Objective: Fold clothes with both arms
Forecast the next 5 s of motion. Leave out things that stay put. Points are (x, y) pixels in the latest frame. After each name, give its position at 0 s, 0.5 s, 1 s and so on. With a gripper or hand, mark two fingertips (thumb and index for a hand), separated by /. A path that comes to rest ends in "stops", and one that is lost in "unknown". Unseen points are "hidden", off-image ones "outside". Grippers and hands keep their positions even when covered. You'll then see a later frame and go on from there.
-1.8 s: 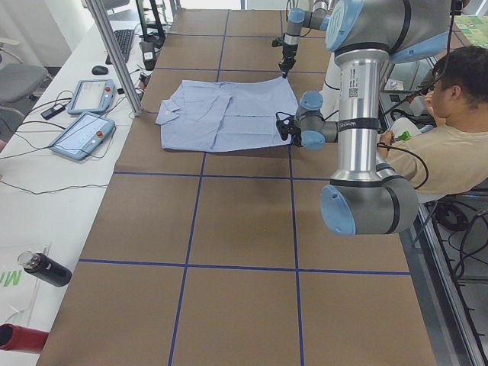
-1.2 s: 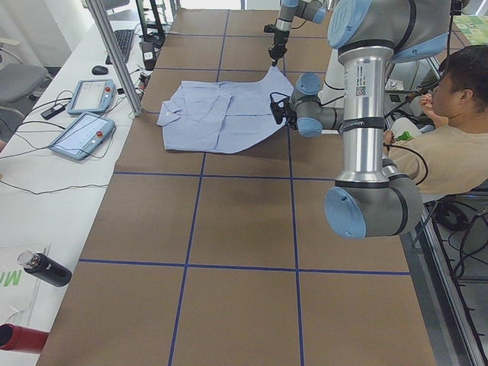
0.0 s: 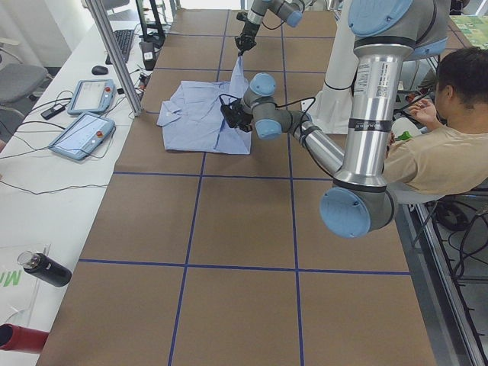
hand on the left: (394, 140)/(391, 135) (394, 137)/(391, 132) (394, 135)/(391, 129) (399, 128)/(396, 122) (405, 120)/(402, 113) (409, 116)/(406, 108) (411, 115)/(408, 107) (412, 114)/(409, 106) (414, 113)/(409, 105) (417, 111)/(411, 103) (418, 110)/(412, 102)
hand on the right: (419, 104)/(409, 108) (422, 104)/(414, 108) (426, 104)/(419, 111) (425, 107)/(418, 113) (421, 111)/(416, 116) (420, 113)/(415, 116) (419, 113)/(413, 116) (419, 113)/(413, 115) (419, 113)/(413, 114) (419, 113)/(412, 110) (419, 113)/(412, 109)
robot's left gripper: (235, 127)/(235, 126) (212, 125)/(212, 125) (192, 131)/(192, 131) (177, 137)/(177, 137) (170, 140)/(170, 140) (166, 142)/(166, 142) (165, 146)/(164, 143) (163, 140)/(160, 135) stops
robot's right gripper: (239, 57)/(239, 57) (227, 57)/(227, 57) (209, 64)/(210, 64) (197, 73)/(198, 73) (192, 74)/(192, 74) (191, 74)/(191, 74) (188, 75)/(191, 75) (190, 73)/(201, 73) (220, 77)/(230, 77) (226, 83)/(236, 82) (228, 84)/(234, 83)

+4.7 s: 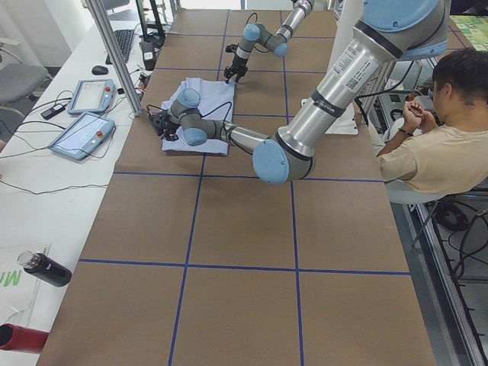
light blue shirt: (198, 117) (206, 114) (214, 111) (234, 104) (254, 98) stops
hand on the right: (419, 113)/(412, 109) (419, 113)/(412, 109) (419, 113)/(412, 109) (419, 113)/(413, 110) (421, 114)/(415, 111) (422, 114)/(416, 111) (423, 114)/(418, 111) (425, 114)/(420, 110) (429, 113)/(424, 112) (431, 112)/(426, 114) (426, 113)/(421, 115)
robot's left gripper: (163, 139)/(160, 133) (163, 137)/(160, 132) (163, 136)/(160, 131) (167, 132)/(164, 127) (180, 123)/(177, 118) (202, 124)/(199, 117) (238, 135)/(232, 125) (248, 140)/(243, 131) stops
robot's right gripper: (226, 83)/(236, 82) (230, 84)/(232, 83) (239, 80)/(239, 80) (275, 78)/(275, 78) (310, 77)/(311, 75) (289, 69)/(296, 65) (248, 63)/(258, 62) (235, 60)/(246, 60) stops

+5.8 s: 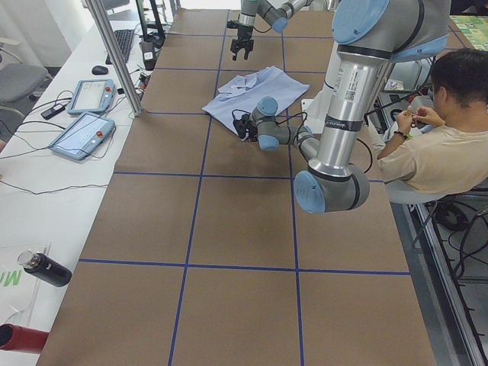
light blue shirt: (256, 98) (256, 98) (254, 99) (249, 101) (243, 104) (238, 107) (232, 111) stops
hand on the left: (413, 116)/(409, 110) (417, 118)/(416, 112) (421, 120)/(422, 115) (423, 122)/(425, 117) stops
hand on the right: (419, 114)/(413, 117) (422, 113)/(417, 116) (425, 112)/(420, 115) (427, 112)/(421, 115) (427, 112)/(421, 115) (427, 111)/(422, 114) (428, 110)/(423, 113) (429, 107)/(424, 110) stops
robot's left gripper: (248, 138)/(244, 130) (247, 139)/(243, 132) (245, 136)/(244, 135) (227, 134)/(227, 134) (187, 130)/(187, 130) (175, 124)/(175, 122) (176, 124)/(175, 114) (180, 128)/(178, 117) stops
robot's right gripper: (234, 61)/(245, 60) (234, 61)/(245, 60) (235, 61)/(245, 60) (235, 60)/(245, 60) (235, 61)/(245, 60) (234, 64)/(244, 63) (244, 84)/(253, 82) (253, 94)/(260, 89) (257, 92)/(267, 89) (264, 95)/(275, 92) (266, 96)/(277, 94)

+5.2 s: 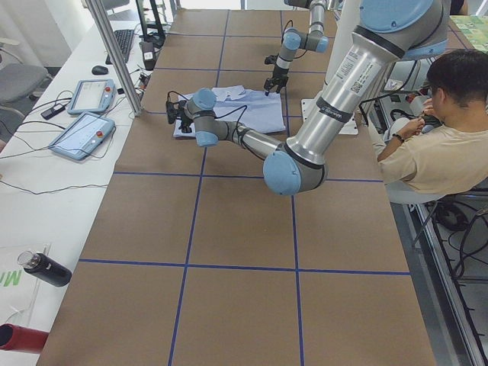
hand on the left: (422, 124)/(423, 119) (422, 125)/(423, 119) (422, 125)/(424, 120) (422, 124)/(424, 119) (422, 122)/(424, 116) (420, 121)/(421, 115) (417, 120)/(417, 115) (409, 121)/(407, 115) (404, 122)/(401, 116) (402, 121)/(398, 114) (403, 118)/(399, 109)
hand on the right: (429, 105)/(424, 109) (429, 105)/(424, 109) (429, 105)/(423, 108) (428, 107)/(422, 110) (425, 111)/(419, 114) (424, 112)/(418, 115) (421, 112)/(415, 115) (416, 113)/(409, 116) (410, 116)/(402, 118) (407, 117)/(399, 116) (408, 115)/(400, 110)
robot's left gripper: (180, 128)/(179, 117) (180, 128)/(179, 117) (180, 128)/(179, 117) (180, 129)/(179, 117) (180, 128)/(179, 117) (182, 126)/(181, 114) (219, 121)/(215, 109) (264, 127)/(256, 111) (281, 131)/(275, 119) (287, 131)/(281, 121) (289, 131)/(284, 123)
robot's right gripper: (267, 96)/(277, 93) (269, 96)/(278, 94) (269, 97)/(278, 95) (270, 97)/(277, 95) (272, 96)/(274, 96) (274, 91)/(274, 91) (278, 90)/(278, 90) stops

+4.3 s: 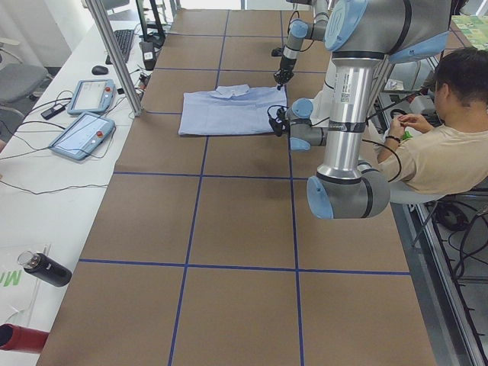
light blue shirt: (234, 111) (234, 111) (234, 111) (233, 111) (232, 111) (231, 111) (220, 111) (213, 111) (207, 110) (201, 110) (198, 109)
hand on the left: (401, 123)/(397, 116) (402, 119)/(398, 111) (404, 116)/(399, 107) (407, 113)/(402, 103) (412, 111)/(408, 101) (418, 109)/(413, 99) (414, 105)/(408, 93) stops
hand on the right: (407, 117)/(399, 119) (407, 116)/(400, 113) (408, 114)/(401, 106) (411, 113)/(404, 102) (416, 111)/(410, 100) (422, 109)/(415, 98) (417, 108)/(411, 94) (418, 107)/(412, 92) (419, 106)/(414, 91) (420, 105)/(415, 89) (418, 107)/(412, 93)
robot's left gripper: (285, 131)/(279, 120) (289, 131)/(283, 122) (288, 130)/(285, 125) (287, 126)/(287, 125) (290, 111)/(290, 111) (259, 101)/(259, 100) (222, 104)/(222, 104) (201, 113)/(201, 113) (191, 117)/(191, 117) (183, 119)/(183, 119) (178, 122)/(178, 121)
robot's right gripper: (279, 90)/(279, 90) (279, 90)/(279, 90) (279, 90)/(279, 90) (279, 90)/(279, 90) (280, 81)/(281, 81) (261, 76)/(261, 76) (231, 76)/(232, 76) (212, 82)/(212, 82) (203, 87)/(204, 87) (196, 90)/(196, 90) (185, 90)/(191, 89)

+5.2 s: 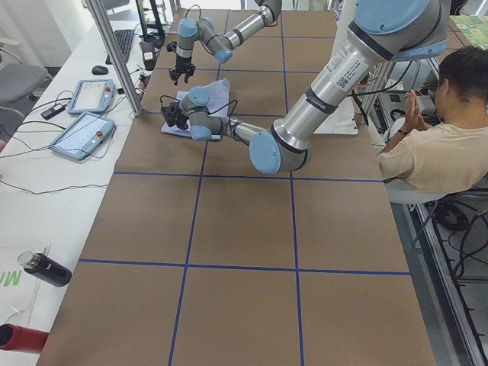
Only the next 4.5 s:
hand on the left: (416, 105)/(411, 91) (422, 104)/(417, 90) (427, 102)/(424, 90) (432, 102)/(431, 90) (438, 103)/(440, 93) (437, 104)/(438, 93) (435, 104)/(435, 93) (426, 100)/(425, 87) (421, 98)/(419, 85) (419, 99)/(417, 85)
hand on the right: (420, 108)/(414, 92) (425, 106)/(420, 92) (430, 105)/(427, 91) (431, 102)/(430, 90) (424, 98)/(422, 88) (422, 99)/(418, 90) (422, 101)/(416, 92) (425, 105)/(421, 93) stops
robot's left gripper: (174, 124)/(173, 121) (170, 128)/(165, 119) (167, 127)/(162, 118) (167, 123)/(162, 114) stops
robot's right gripper: (177, 86)/(186, 83) (174, 80)/(184, 78) (185, 86)/(196, 83) (188, 89)/(198, 86) (185, 88)/(194, 84) (181, 88)/(191, 87) (184, 90)/(193, 89) (187, 91)/(196, 90) (194, 92)/(194, 92) (188, 86)/(189, 86)

